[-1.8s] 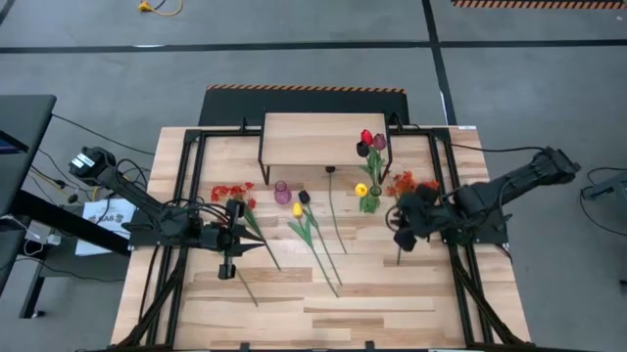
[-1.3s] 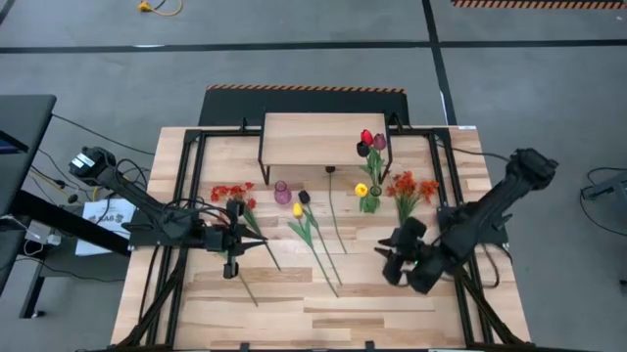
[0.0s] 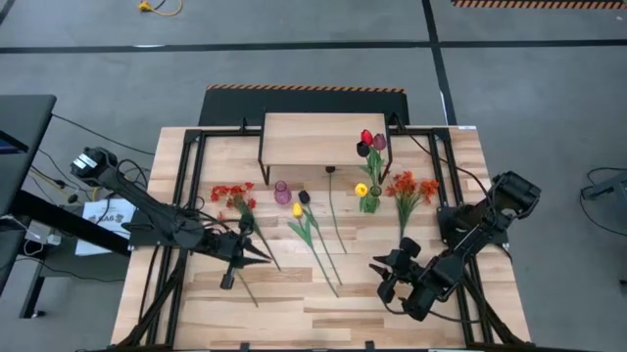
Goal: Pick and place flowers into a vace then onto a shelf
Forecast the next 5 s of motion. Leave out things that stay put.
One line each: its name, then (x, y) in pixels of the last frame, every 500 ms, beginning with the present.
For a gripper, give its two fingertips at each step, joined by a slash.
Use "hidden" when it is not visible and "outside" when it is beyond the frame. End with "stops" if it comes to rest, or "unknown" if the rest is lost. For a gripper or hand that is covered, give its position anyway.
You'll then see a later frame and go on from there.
orange flower bunch: (408, 202) (408, 202) (408, 202) (408, 202) (408, 202) (407, 201) (403, 199) (410, 192) (413, 175) (417, 150) (434, 121)
robot's left gripper: (272, 260)/(272, 262) (277, 267)/(277, 268) (252, 251)/(252, 252) (247, 246)/(246, 247) stops
robot's right gripper: (370, 264)/(373, 258) (385, 252)/(390, 248) (399, 240)/(405, 238) (400, 232)/(406, 231) (400, 227)/(406, 225) (401, 226)/(407, 225) (404, 223)/(405, 223) (413, 217)/(413, 217) (418, 205)/(418, 205) (418, 182)/(418, 182) (428, 150)/(428, 150)

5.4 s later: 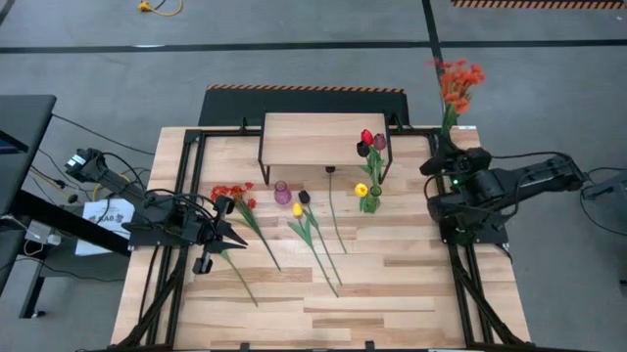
orange flower bunch: (454, 104) (431, 118) (419, 129) (413, 158) (400, 160) (370, 189) (397, 198) (452, 183) (444, 145) (433, 132) (429, 145)
robot's left gripper: (247, 246)/(247, 247) (247, 246)/(247, 247) (247, 246)/(247, 247) (247, 246)/(247, 247) (247, 246)/(247, 247) (246, 245)/(246, 246) (248, 246)/(248, 248) (254, 245)/(253, 246) (257, 235)/(257, 236) (258, 228)/(258, 229) (256, 227)/(256, 228)
robot's right gripper: (441, 136)/(441, 136) (431, 156)/(431, 156) (427, 167)/(427, 167) (436, 199)/(436, 199) (407, 190)/(407, 190) (384, 221)/(384, 221) (401, 207)/(401, 207) (444, 189)/(444, 189) (421, 167)/(421, 167) (408, 155)/(408, 155) (409, 171)/(409, 171)

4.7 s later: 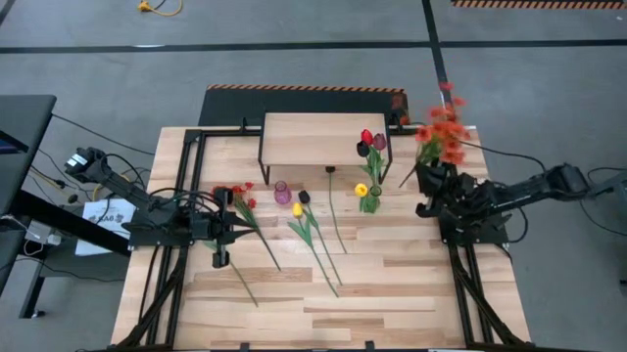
orange flower bunch: (435, 140) (425, 148) (435, 186) (433, 218) (427, 219) (391, 213) (369, 210) (362, 207) (363, 206) (367, 206) (367, 210)
robot's left gripper: (258, 228)/(258, 229) (259, 227)/(259, 228) (313, 219)/(313, 220) (362, 223)/(362, 225) (367, 217)/(367, 218) (369, 210)/(367, 223) (369, 214)/(366, 230) (369, 209)/(367, 225) (368, 214)/(368, 215) (364, 222)/(364, 222) (363, 223)/(362, 224)
robot's right gripper: (415, 163)/(415, 163) (408, 172)/(408, 172) (410, 198)/(410, 198) (410, 227)/(409, 227) (406, 224)/(406, 224) (391, 218)/(391, 218) (367, 216)/(367, 215) (366, 217)/(366, 217) (366, 217)/(366, 217) (356, 222)/(356, 219) (355, 222)/(355, 221)

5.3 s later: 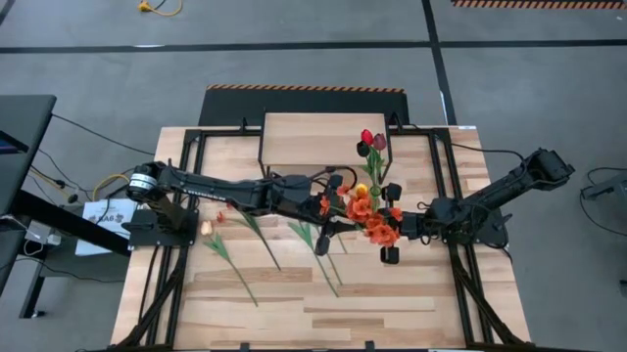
orange flower bunch: (366, 213) (366, 210) (379, 193) (391, 176) (404, 158) (399, 159) (394, 161) stops
robot's left gripper: (363, 221)/(362, 228) (346, 216)/(344, 230) (321, 206)/(320, 222) (299, 205)/(297, 220) stops
robot's right gripper: (355, 222)/(355, 221) (356, 218)/(356, 218) (388, 215)/(388, 215) (393, 182)/(393, 182) (388, 172)/(388, 172) (384, 174)/(384, 174) stops

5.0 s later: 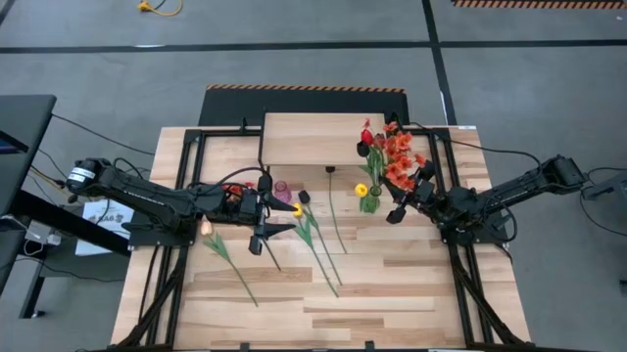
orange flower bunch: (394, 161) (393, 162) (392, 166) (391, 169) (391, 171) (390, 173) (389, 174) (387, 175) stops
robot's right gripper: (381, 176)/(383, 173) (380, 177)/(382, 174) (379, 178)/(381, 175) (379, 179)/(382, 173) (378, 180)/(383, 172) (379, 179)/(379, 178) (378, 180)/(379, 178) (374, 184)/(379, 176) (371, 187)/(377, 177) stops

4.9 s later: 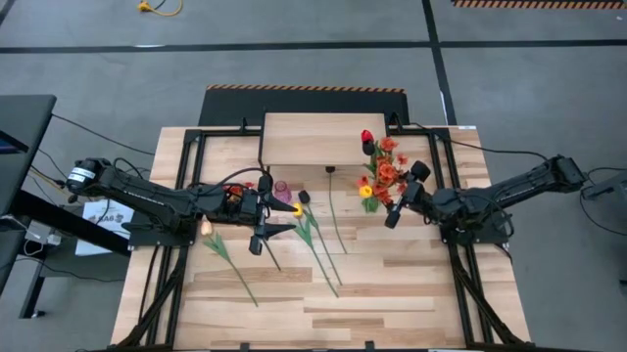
robot's left gripper: (298, 211)/(296, 225) (298, 211)/(296, 225) (298, 211)/(296, 225) (298, 211)/(296, 225) (298, 211)/(296, 225) (294, 208)/(293, 223) (284, 202)/(283, 217) (274, 207)/(273, 220) (271, 210)/(269, 224) (263, 206)/(260, 220) (261, 206)/(259, 219)
robot's right gripper: (371, 189)/(380, 173) (373, 188)/(382, 172) (375, 190)/(384, 174) (375, 191)/(383, 175) (378, 194)/(385, 178) (385, 197)/(392, 180) (392, 203)/(397, 185) (402, 215)/(405, 198) (397, 243)/(402, 227) (372, 257)/(382, 245) (355, 246)/(367, 236)

